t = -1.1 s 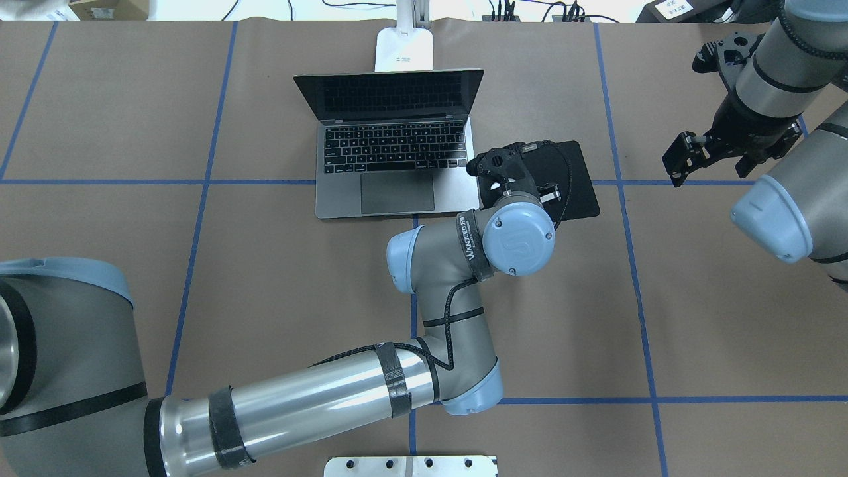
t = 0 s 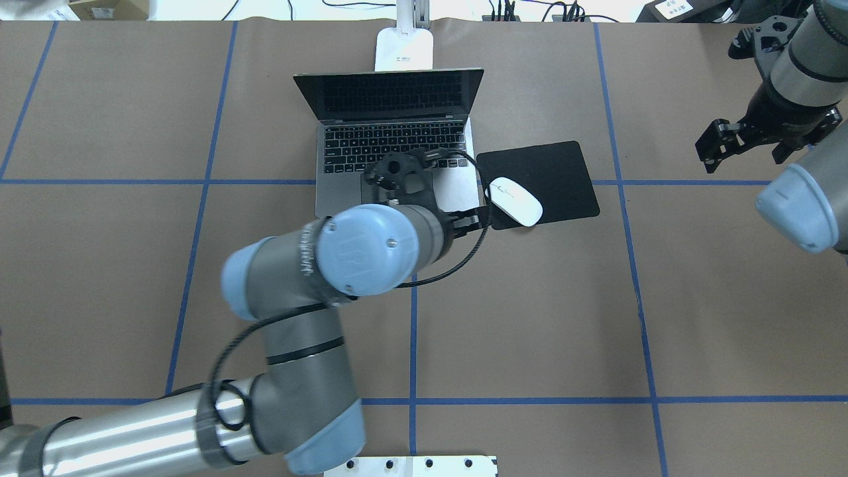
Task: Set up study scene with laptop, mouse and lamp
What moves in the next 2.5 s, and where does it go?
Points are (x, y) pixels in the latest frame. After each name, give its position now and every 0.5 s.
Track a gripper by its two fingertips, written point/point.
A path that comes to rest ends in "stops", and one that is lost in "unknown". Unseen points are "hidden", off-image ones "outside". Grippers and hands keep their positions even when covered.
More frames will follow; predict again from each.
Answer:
robot's left gripper: (422, 231)/(475, 216) (316, 206)/(372, 198) (168, 154)/(225, 156) (47, 108)/(105, 116) outside outside
robot's right gripper: (709, 168)/(772, 159) (750, 148)/(814, 136) (786, 118)/outside (812, 103)/outside (822, 121)/outside (838, 140)/outside

